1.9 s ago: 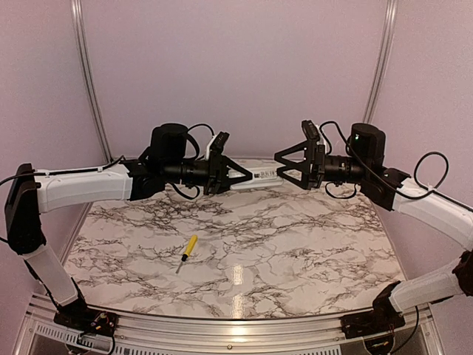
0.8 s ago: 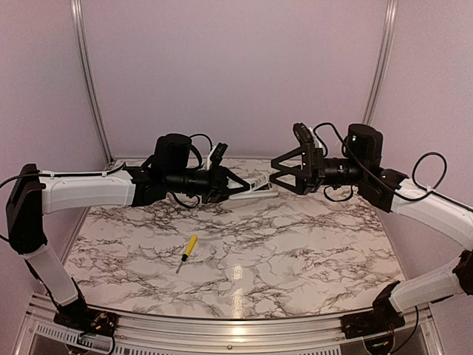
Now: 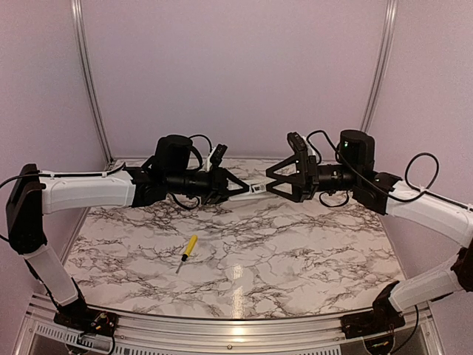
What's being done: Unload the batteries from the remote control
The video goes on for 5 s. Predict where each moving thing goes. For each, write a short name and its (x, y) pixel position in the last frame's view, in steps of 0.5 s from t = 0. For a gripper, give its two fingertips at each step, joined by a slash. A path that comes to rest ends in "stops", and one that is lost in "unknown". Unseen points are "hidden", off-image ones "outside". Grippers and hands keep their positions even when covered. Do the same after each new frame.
white remote control: (251, 191) (246, 193) (241, 203) (239, 217) (239, 231) (239, 239) (238, 242) (235, 243) (232, 243) stops
white battery cover: (259, 188) (322, 239) (350, 260) stops
robot's left gripper: (244, 192)/(248, 189) (240, 195)/(243, 192) (235, 201)/(238, 198) (229, 221)/(232, 218) (234, 234)/(238, 231) (233, 241)/(237, 239) (233, 240)/(238, 237) (221, 245)/(233, 241) (210, 243)/(226, 240) (200, 236)/(224, 234) (186, 232)/(211, 232)
robot's right gripper: (267, 173)/(267, 187) (261, 183)/(264, 197) (261, 186)/(267, 198) (272, 189)/(284, 199) (279, 195)/(292, 205) (280, 195)/(293, 205) (280, 196)/(293, 206) (278, 200)/(292, 209) stops

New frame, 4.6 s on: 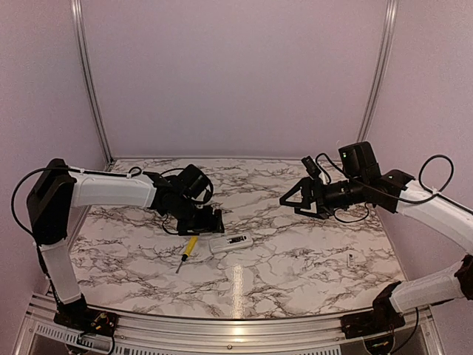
yellow-handled screwdriver: (187, 252) (187, 252) (187, 252) (187, 252) (188, 252) (189, 252) (204, 235) (217, 216) (228, 199) (238, 201) (247, 205)
robot's left gripper: (199, 234)/(223, 231) (181, 235)/(205, 236) (172, 252)/(191, 256) (177, 259)/(188, 263) (183, 259)/(187, 260) (184, 258)/(187, 260) (198, 244)/(201, 245) (211, 222)/(214, 224) (220, 204)/(223, 207) (235, 206)/(236, 210) (240, 209)/(240, 213)
robot's right gripper: (281, 201)/(295, 210) (279, 204)/(293, 212) (275, 210)/(290, 218) (274, 209)/(290, 217) (273, 209)/(289, 217) (273, 209)/(289, 217) (273, 208)/(290, 216) (273, 205)/(289, 213) (276, 198)/(291, 206) (276, 191)/(291, 200) (270, 175)/(281, 187)

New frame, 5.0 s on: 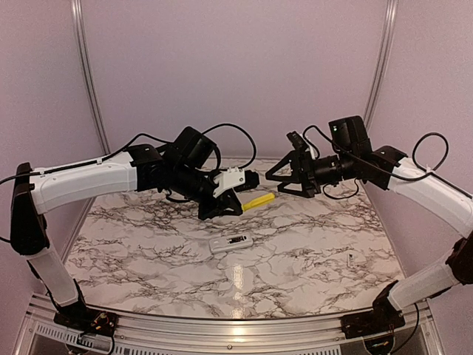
robot's left gripper: (240, 209)/(241, 213) (241, 208)/(241, 212) (242, 209)/(242, 213) (241, 209)/(242, 214) (241, 210)/(242, 214) (241, 210)/(242, 214) (242, 212)/(242, 216) (242, 212)/(242, 216) (242, 212)/(242, 216) (242, 212)/(242, 217) (227, 191)/(234, 224)
robot's right gripper: (266, 177)/(278, 188) (254, 190)/(265, 200) (251, 197)/(260, 204) (250, 201)/(256, 207) (249, 201)/(255, 205) (249, 202)/(255, 206) (250, 203)/(254, 207) (250, 206)/(255, 209) (251, 206)/(254, 208) (252, 207)/(254, 209) (257, 206)/(259, 208)

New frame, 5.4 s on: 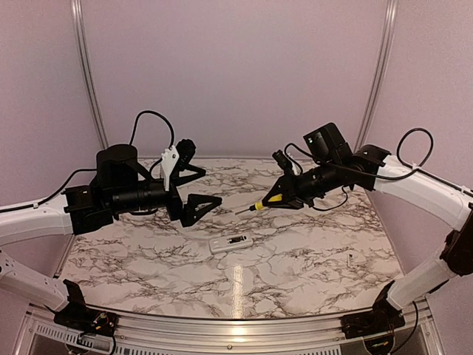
yellow-handled screwdriver: (261, 204) (271, 206) (266, 201) (263, 200) (261, 201) (263, 202) (265, 202) (265, 202) (265, 202) stops
robot's left gripper: (205, 173)/(221, 201) (198, 191)/(212, 217) (202, 217)/(212, 241) (204, 227)/(213, 251) (206, 229)/(215, 253) (210, 230)/(217, 255) (216, 236)/(222, 256) (218, 239)/(222, 255) (218, 240)/(221, 255) (218, 240)/(221, 253) (216, 234)/(220, 248)
robot's right gripper: (263, 203)/(266, 204) (273, 205)/(276, 206) (269, 200)/(272, 201) (266, 199)/(270, 200) (262, 198)/(265, 198) (264, 200)/(267, 200) stops

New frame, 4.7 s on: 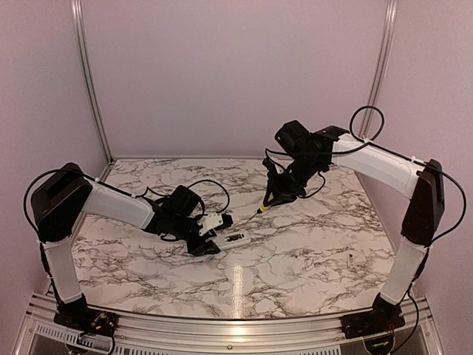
yellow-handled screwdriver: (265, 206) (259, 203) (259, 209) (259, 216) (259, 215) (259, 216) (259, 219) (259, 223) stops
robot's right gripper: (265, 204)/(269, 204) (260, 201)/(264, 202) (260, 210)/(263, 211) (259, 215)/(263, 216) (260, 213)/(264, 214) (260, 214)/(264, 214) (258, 217)/(261, 217) (259, 221)/(263, 221) (260, 222)/(263, 222) stops

